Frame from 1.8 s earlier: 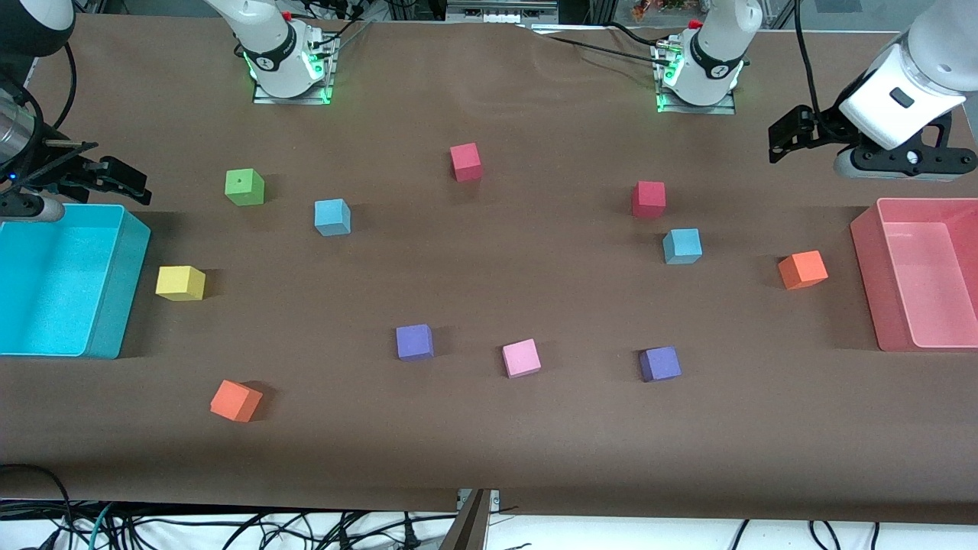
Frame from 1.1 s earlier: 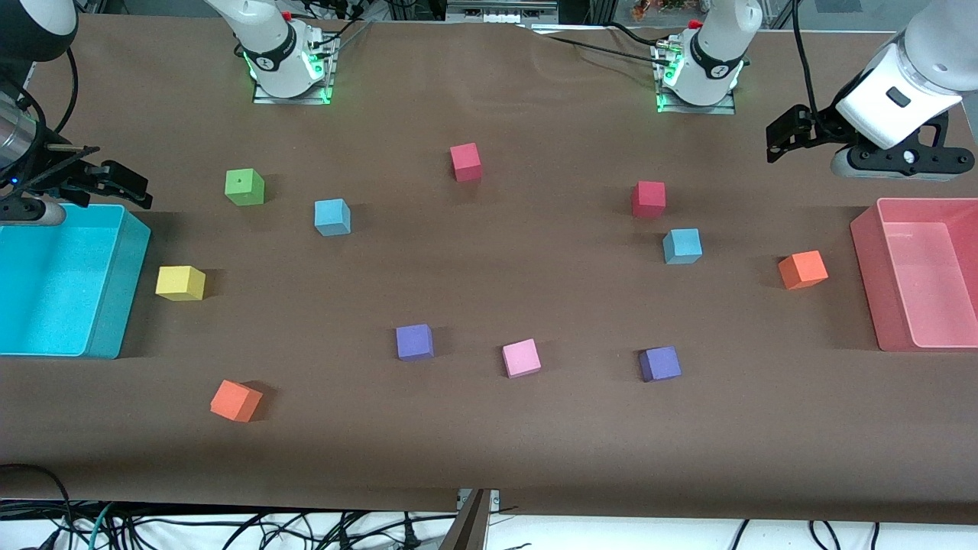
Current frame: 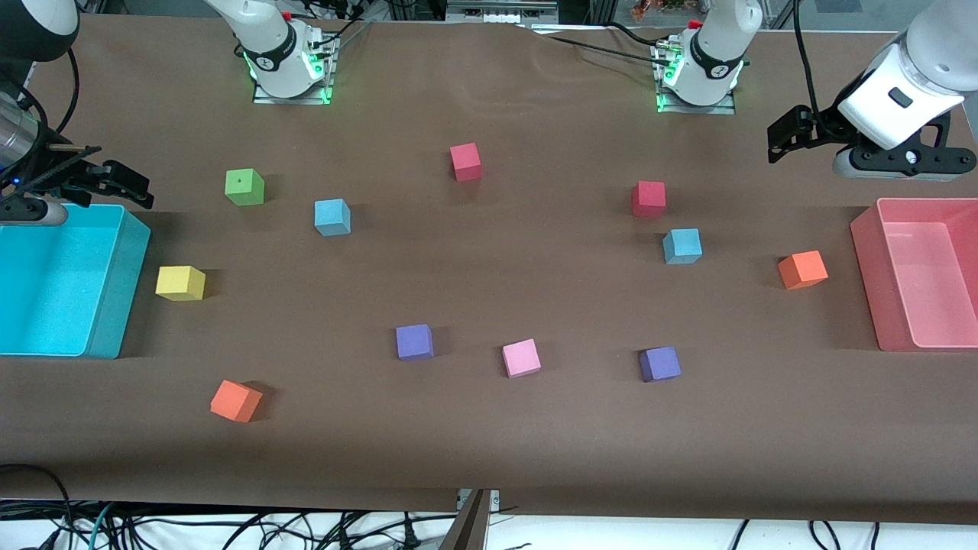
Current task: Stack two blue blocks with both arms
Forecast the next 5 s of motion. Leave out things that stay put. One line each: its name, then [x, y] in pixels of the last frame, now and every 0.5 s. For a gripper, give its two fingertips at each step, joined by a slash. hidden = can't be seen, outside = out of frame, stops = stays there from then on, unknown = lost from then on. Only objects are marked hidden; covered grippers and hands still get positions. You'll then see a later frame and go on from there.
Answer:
robot's left gripper: [773, 156]/[835, 159] [773, 156]/[835, 159] [772, 156]/[835, 159] [772, 156]/[835, 159] [772, 156]/[835, 159] [772, 156]/[834, 159] [771, 156]/[834, 159] [771, 156]/[834, 159] [759, 153]/[821, 157] stops
robot's right gripper: [93, 202]/[150, 203] [94, 201]/[151, 203] [95, 199]/[152, 201] [98, 197]/[155, 198] [106, 195]/[163, 195] [127, 189]/[182, 188] [237, 200]/[282, 196] [286, 202]/[327, 198] [299, 212]/[338, 206] [308, 215]/[345, 208] [317, 215]/[340, 210]

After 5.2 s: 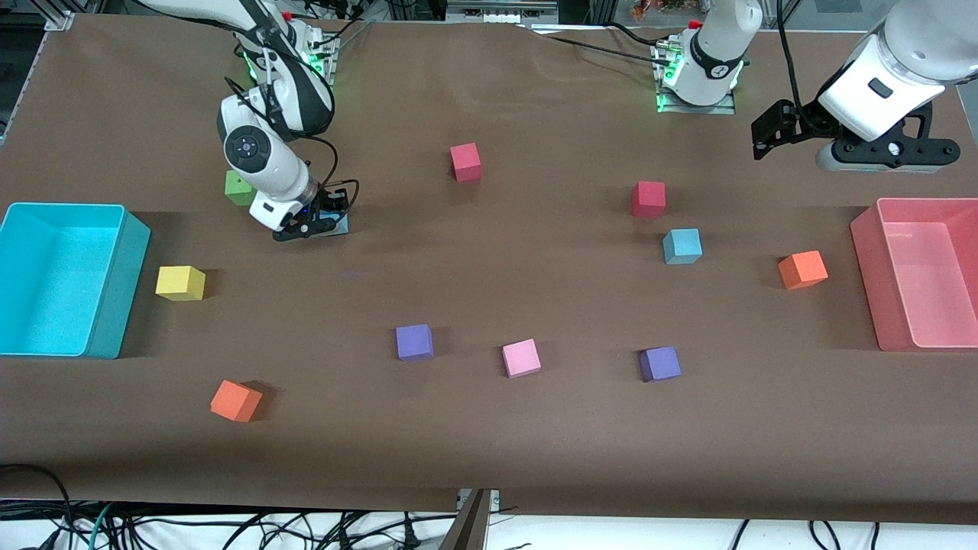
light blue block: [332, 217] [371, 235] [427, 260] [472, 276] [483, 282] stops
robot's left gripper: [758, 153]/[821, 155] [760, 154]/[823, 155] [758, 153]/[822, 155] [756, 153]/[820, 155] [761, 154]/[824, 155] [770, 161]/[834, 160] [753, 189]/[812, 188] [748, 193]/[807, 192] [750, 209]/[805, 208] [695, 243]/[738, 242] [672, 246]/[711, 246]
robot's right gripper: [314, 214]/[337, 210] [323, 216]/[350, 210] [405, 250]/[432, 247] [458, 265]/[484, 263] [469, 275]/[493, 273] [466, 279]/[497, 276] [461, 285]/[502, 281] [439, 269]/[482, 257] [432, 259]/[469, 241] [439, 270]/[468, 248] [450, 278]/[474, 249]

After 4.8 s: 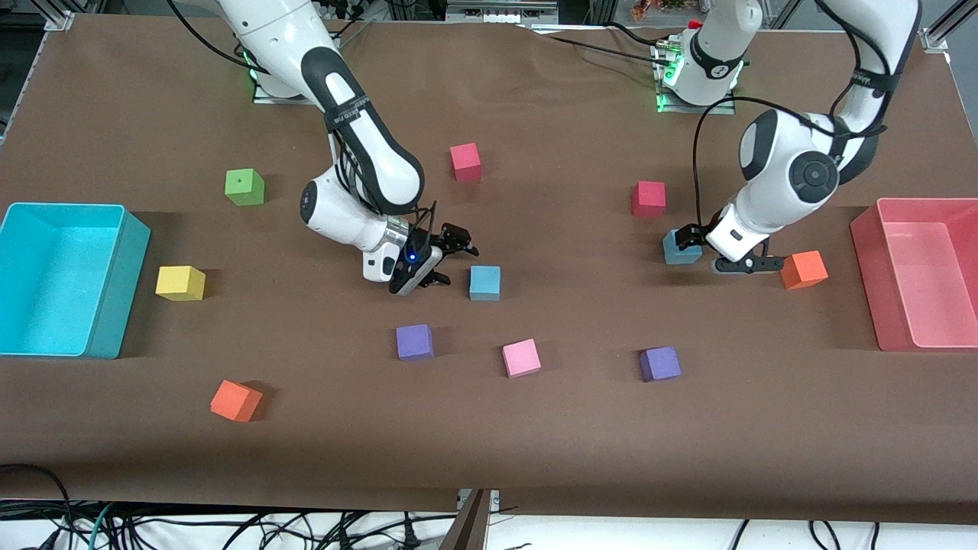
robot's left gripper: [680, 246]/[720, 245] [666, 249]/[704, 249] [663, 250]/[694, 251] [670, 252]/[694, 254] [598, 244]/[623, 243] [507, 237]/[532, 233] [479, 268]/[503, 263] [474, 279]/[497, 273] [470, 278]/[493, 273] [467, 279]/[490, 273] [460, 279]/[498, 269]

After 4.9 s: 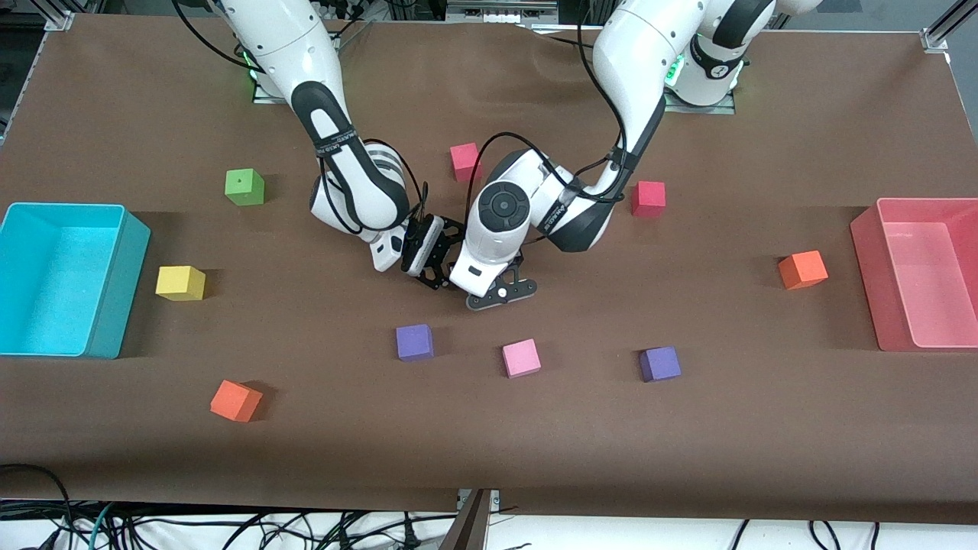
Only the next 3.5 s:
robot's left gripper: [463, 279]/[495, 271] [462, 279]/[503, 268] [513, 271]/[558, 260] [602, 235]/[651, 226] [706, 202]/[761, 197] [778, 175]/[837, 172] [781, 168]/[840, 164] [793, 167]/[851, 162]
robot's right gripper: [455, 278]/[473, 244] [455, 279]/[472, 244] [445, 271]/[462, 237] [429, 242]/[447, 209] [384, 227]/[405, 197] [277, 230]/[313, 207] [158, 208]/[212, 196] [97, 210]/[154, 213]

